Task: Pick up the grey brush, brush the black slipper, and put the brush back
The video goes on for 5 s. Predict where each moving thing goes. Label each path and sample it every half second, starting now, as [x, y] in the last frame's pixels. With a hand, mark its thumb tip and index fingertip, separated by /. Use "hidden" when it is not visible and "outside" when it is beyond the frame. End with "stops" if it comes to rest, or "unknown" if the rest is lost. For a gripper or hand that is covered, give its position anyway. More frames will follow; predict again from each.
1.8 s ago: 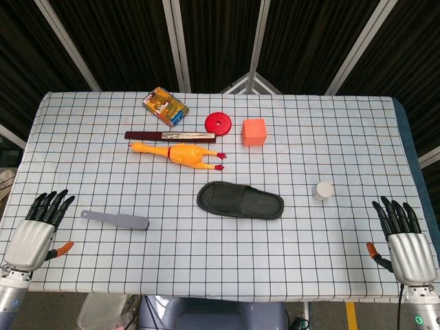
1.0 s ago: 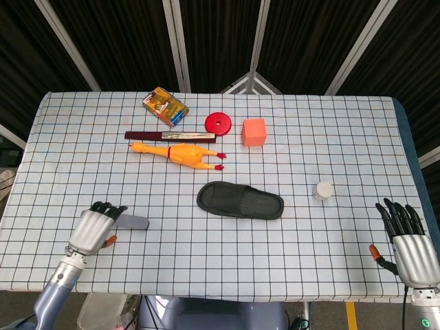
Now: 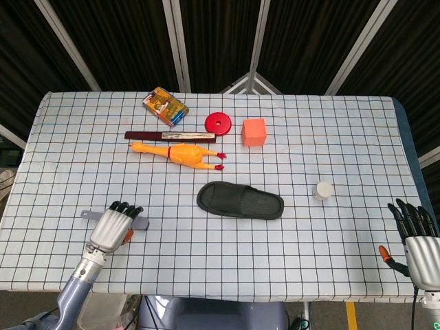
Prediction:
grey brush: [115, 220] [115, 220] [115, 220] [114, 223] [112, 218] [113, 210] [134, 186] [168, 181] [185, 180] [193, 179] [202, 183]
left robot hand: [132, 232]/[142, 209] [132, 231]/[142, 209] [132, 232]/[141, 212] [134, 232]/[140, 214] [132, 226]/[138, 209] [133, 218]/[138, 201] [155, 196]/[162, 179] [188, 192]/[195, 174] [205, 192]/[213, 174] [213, 192]/[221, 174] [220, 194]/[228, 178]
right robot hand: [380, 246]/[388, 204] [380, 246]/[388, 204] [379, 246]/[387, 204] [379, 247]/[387, 204] [374, 248]/[381, 205] [362, 247]/[364, 207] [301, 238]/[287, 213] [261, 242]/[243, 223] [246, 241]/[226, 222] [240, 234]/[223, 215] [241, 232]/[224, 214]

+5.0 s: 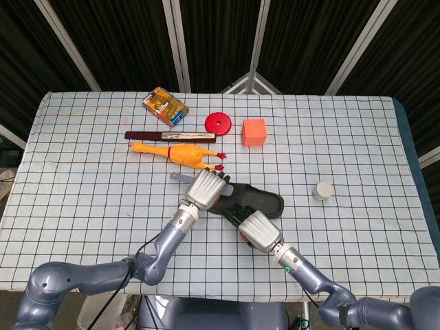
grey brush: [202, 183] [219, 186] [214, 187] [204, 185] [218, 189] [225, 191] [216, 187] [201, 185] [158, 193] [126, 202] [115, 215]
black slipper: [241, 201] [248, 206] [250, 206] [250, 206] [257, 211] [254, 212] [251, 211] stops
left robot hand: [220, 195]/[228, 178] [236, 199]/[245, 183] [232, 199]/[241, 183] [223, 196]/[231, 180] [236, 203]/[246, 187] [242, 204]/[252, 188] [233, 200]/[243, 185] [218, 199]/[228, 183] [175, 207]/[185, 191] [145, 216]/[154, 202] [142, 217]/[152, 200]
right robot hand: [241, 232]/[224, 214] [240, 234]/[221, 216] [242, 237]/[221, 217] [240, 238]/[220, 218] [243, 239]/[223, 218] [243, 239]/[224, 219] [242, 240]/[222, 220] [249, 239]/[231, 219] [298, 226]/[284, 200] [340, 234]/[331, 203] [348, 239]/[340, 207]

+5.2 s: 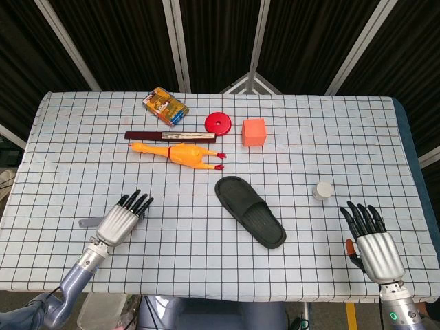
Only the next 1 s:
grey brush: [113, 220] [113, 239] [113, 239]
left robot hand: [143, 217]/[153, 199] [136, 239]/[150, 198] [75, 245]/[74, 200]
right robot hand: [349, 239]/[340, 208] [350, 240]/[342, 208] [357, 241]/[351, 208]

